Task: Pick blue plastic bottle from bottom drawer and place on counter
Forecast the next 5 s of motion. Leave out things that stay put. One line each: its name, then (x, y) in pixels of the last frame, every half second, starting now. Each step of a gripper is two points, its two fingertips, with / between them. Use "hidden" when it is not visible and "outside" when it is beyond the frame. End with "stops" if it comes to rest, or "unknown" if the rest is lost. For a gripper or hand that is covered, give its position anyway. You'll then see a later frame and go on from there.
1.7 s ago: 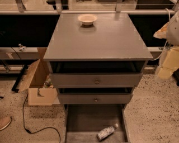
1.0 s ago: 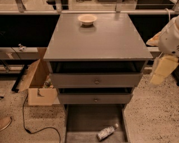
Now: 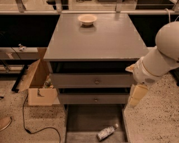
robot gripper with yellow fingers: (125, 70)/(131, 107) (128, 81)/(133, 114) (126, 91)/(132, 122) (121, 101)/(126, 128) (118, 104)/(123, 131) (115, 107)/(121, 132) (112, 111)/(119, 135) (109, 114)/(115, 137) (107, 115)/(112, 137) (107, 116)/(112, 137) (106, 120)/(110, 136)

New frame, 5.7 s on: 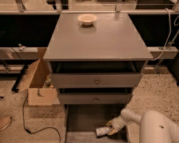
clear plastic bottle with blue-white label: (107, 130) (109, 129) (112, 127) (116, 125) (122, 122) (128, 119) (135, 113) (135, 112) (137, 107) (140, 101) (142, 95)
robot gripper with yellow fingers: (106, 125)/(108, 134) (109, 124)/(111, 134) (112, 122)/(114, 132) (116, 119)/(118, 130) (122, 116)/(124, 127) (129, 113)/(132, 125) (135, 107)/(138, 120) (135, 106)/(139, 118) (137, 100)/(141, 114) (141, 93)/(144, 108) (143, 87)/(147, 102)

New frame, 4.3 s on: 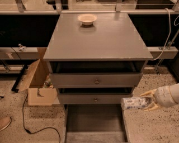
clear plastic bottle with blue-white label: (139, 103) (141, 96) (144, 90) (146, 73) (148, 55) (143, 47) (138, 40) (134, 34) (128, 32) (122, 33) (118, 34)
robot gripper with yellow fingers: (140, 96)/(144, 110) (142, 89)/(146, 104) (145, 83)/(148, 99) (146, 65)/(149, 80) (148, 47)/(149, 62) (145, 40)/(144, 54) (140, 34)/(138, 47) (135, 29)/(132, 41) (130, 28)/(126, 39) (124, 29)/(120, 38) (119, 30)/(116, 38)

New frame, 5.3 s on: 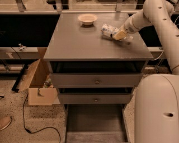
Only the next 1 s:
robot gripper with yellow fingers: (118, 30)/(114, 38) (118, 26)/(113, 38) (122, 20)/(112, 42)

